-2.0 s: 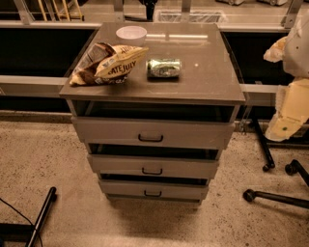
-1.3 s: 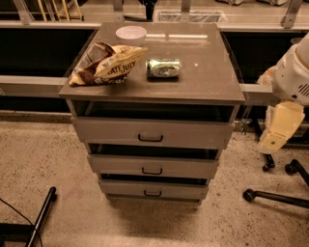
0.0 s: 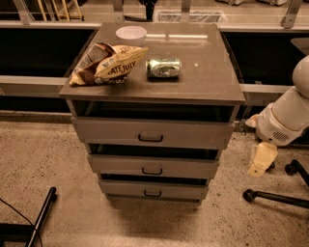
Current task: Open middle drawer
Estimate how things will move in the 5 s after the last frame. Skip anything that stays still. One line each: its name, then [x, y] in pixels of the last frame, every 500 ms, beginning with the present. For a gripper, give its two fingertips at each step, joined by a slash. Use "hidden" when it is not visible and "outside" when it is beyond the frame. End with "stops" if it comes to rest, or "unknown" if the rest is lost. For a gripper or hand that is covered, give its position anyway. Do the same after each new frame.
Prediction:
robot gripper: [246, 123]/[253, 174] [237, 133]/[241, 181] [228, 152]/[228, 200] [225, 150]/[222, 199] [207, 152]/[202, 199] [205, 152]/[199, 198] [204, 154]/[198, 199] [202, 156]/[198, 196] [196, 156]/[194, 187] [194, 158]/[193, 178] [193, 163]/[192, 175]

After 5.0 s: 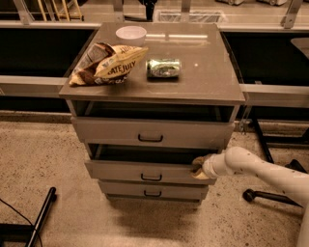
grey drawer with black handle: [152, 165] [152, 165] [152, 165] [152, 165] [152, 166] [151, 170] [151, 174] [150, 176] [150, 178] [150, 180] [150, 181]
robot gripper: [193, 163]/[192, 175] [195, 156]/[193, 183] [198, 150]/[194, 191] [193, 159]/[193, 192] [191, 165]/[193, 195] [191, 172]/[193, 197] [191, 179]/[193, 196] [191, 183]/[194, 202] [192, 187]/[195, 207] [192, 191]/[195, 212] [188, 192]/[192, 211]

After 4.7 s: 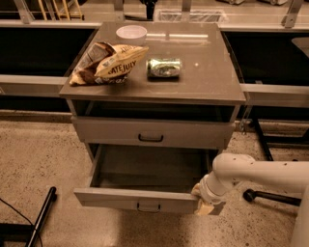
grey drawer with black handle: [150, 181] [150, 181] [150, 181] [150, 181] [150, 181] [150, 181] [150, 181] [150, 182] [149, 184] [149, 186] [149, 189]
robot gripper: [192, 192]/[195, 213] [186, 192]/[190, 210] [182, 187]/[187, 195] [190, 177]/[193, 183] [195, 175]/[197, 181] [194, 179]/[197, 184] [187, 186]/[189, 190] [184, 192]/[186, 196] [184, 195]/[187, 199] [186, 199]/[188, 203] [188, 205]/[191, 209]

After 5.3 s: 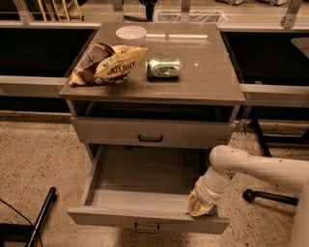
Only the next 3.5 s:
grey drawer with black handle: [149, 191] [149, 192] [149, 193] [149, 193] [148, 195] [148, 199] [148, 203] [148, 203]
black snack wrapper: [138, 142] [138, 143] [138, 144] [138, 144] [138, 146] [138, 149] [138, 151] [138, 151]
robot gripper: [188, 211]/[192, 215] [184, 211]/[187, 215] [181, 205]/[184, 209] [175, 213]/[179, 216] [172, 219]/[176, 222] [171, 223]/[175, 227] [169, 226]/[173, 230] [171, 218]/[175, 222]

